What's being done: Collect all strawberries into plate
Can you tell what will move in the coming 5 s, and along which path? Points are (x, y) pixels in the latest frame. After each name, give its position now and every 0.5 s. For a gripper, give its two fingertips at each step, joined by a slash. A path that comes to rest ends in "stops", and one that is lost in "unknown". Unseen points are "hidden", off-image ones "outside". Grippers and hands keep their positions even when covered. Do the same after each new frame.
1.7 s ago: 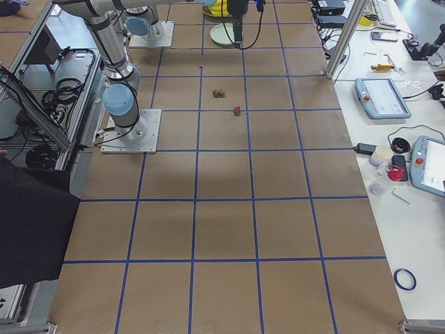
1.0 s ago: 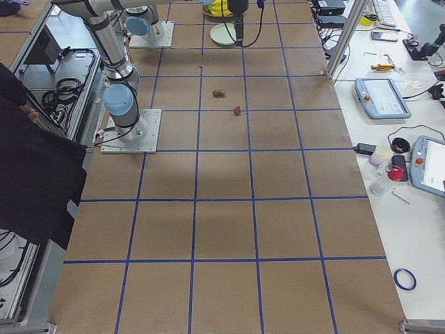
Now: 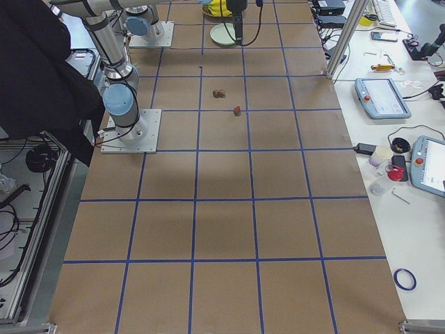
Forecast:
red strawberry: (237, 111) (237, 111) (237, 111) (237, 111) (237, 111) (237, 111) (237, 111) (237, 111) (237, 111) (237, 110) (240, 98)
robot's right gripper: (237, 31)/(239, 44) (237, 31)/(239, 45) (238, 32)/(239, 45) (237, 32)/(239, 45) (237, 43)/(239, 55) (238, 66)/(239, 79) (237, 91)/(237, 104) (235, 101)/(235, 114) (237, 105)/(238, 114) (238, 107)/(239, 115) (241, 106)/(241, 111)

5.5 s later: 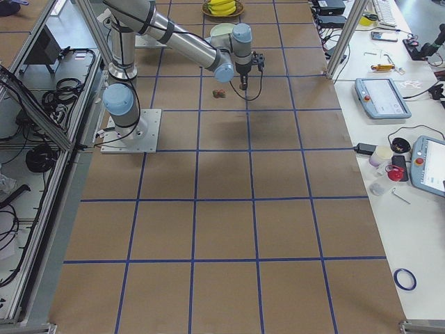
red strawberry: (243, 87) (240, 81) (237, 74) (234, 68) (234, 67) hidden hidden hidden hidden hidden (234, 67)
red strawberry: (222, 93) (222, 93) (222, 93) (222, 93) (222, 93) (222, 93) (222, 93) (222, 93) (227, 90) (226, 78) (224, 67)
robot's right gripper: (244, 85)/(245, 90) (236, 64)/(236, 69) (229, 63)/(229, 68) (230, 58)/(230, 70) (230, 70)/(233, 81) (224, 82)/(226, 93) (221, 89)/(222, 100) (221, 92)/(222, 100) (226, 88)/(227, 93) (230, 72)/(230, 77) (225, 63)/(225, 68)

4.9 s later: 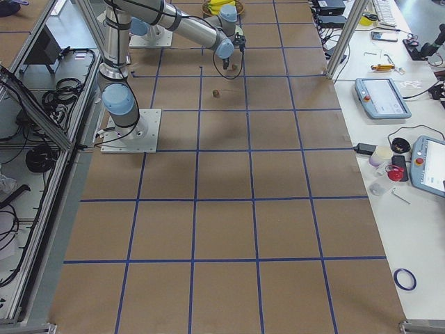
red strawberry: (216, 93) (216, 93) (216, 93) (216, 93) (216, 93) (216, 93) (216, 92) (218, 85) (220, 78) (222, 72) (222, 71)
robot's right gripper: (225, 64)/(225, 69) (222, 63)/(222, 68) (223, 57)/(224, 68) (221, 65)/(224, 76) (211, 81)/(215, 92) (211, 86)/(215, 97) (212, 88)/(215, 98) (214, 92)/(216, 96) (221, 84)/(223, 88) (220, 68)/(221, 72) (221, 69)/(222, 73)

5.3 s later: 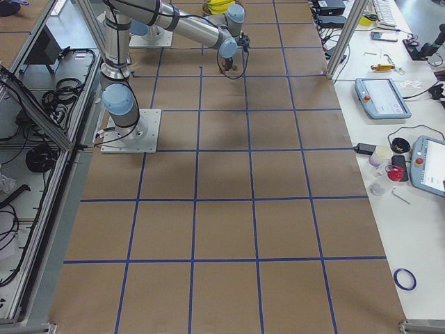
red strawberry: (234, 67) (234, 67) (234, 67) (234, 67) (234, 67) (234, 67) (234, 67) (233, 63) (229, 51) (225, 39) hidden
robot's left gripper: outside outside/(236, 2) (229, 11)/(229, 21) (226, 33)/(226, 43) (233, 46)/(234, 56) (235, 57)/(237, 67) (233, 63)/(235, 71) (234, 63)/(235, 67) (230, 48)/(230, 53) (224, 36)/(224, 41) (225, 33)/(224, 39)
robot's right gripper: (226, 59)/(227, 71) (238, 47)/(239, 61) (243, 43)/(244, 57) (245, 46)/(247, 59) stops

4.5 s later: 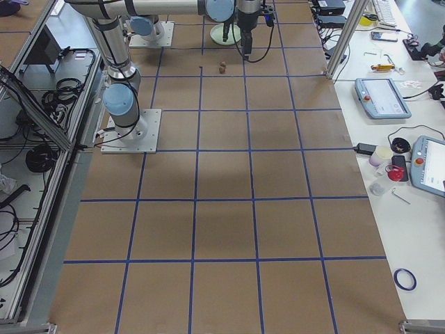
red strawberry: (223, 65) (223, 65) (223, 65) (223, 65) (223, 65) (223, 65) (225, 62) (227, 56) (227, 49) (227, 41) (227, 35)
robot's left gripper: (224, 37)/(224, 41) (224, 33)/(224, 39) (227, 36)/(229, 46) (220, 49)/(230, 57) (216, 57)/(228, 63) (217, 61)/(227, 66) (220, 64)/(224, 66) (225, 53)/(228, 55) (225, 39)/(228, 43) (223, 36)/(226, 40) (224, 35)/(232, 44)

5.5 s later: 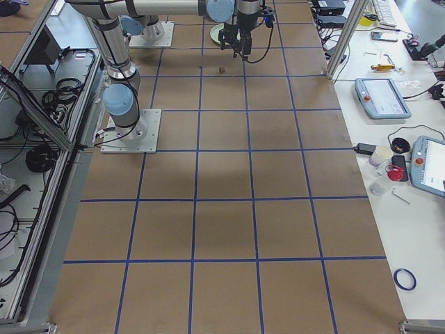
red strawberry: (222, 70) (222, 70) (222, 70) (222, 70) (223, 62) (224, 50) (226, 38) (223, 34) (217, 35) stops
robot's left gripper: (223, 50)/(234, 57) (218, 63)/(226, 72) (216, 66)/(222, 74) (218, 68)/(223, 74) (220, 69)/(222, 72) (223, 58)/(225, 62) (224, 36)/(226, 39) (224, 25)/(226, 29) (224, 21)/(227, 28) (235, 1)/(239, 11) outside

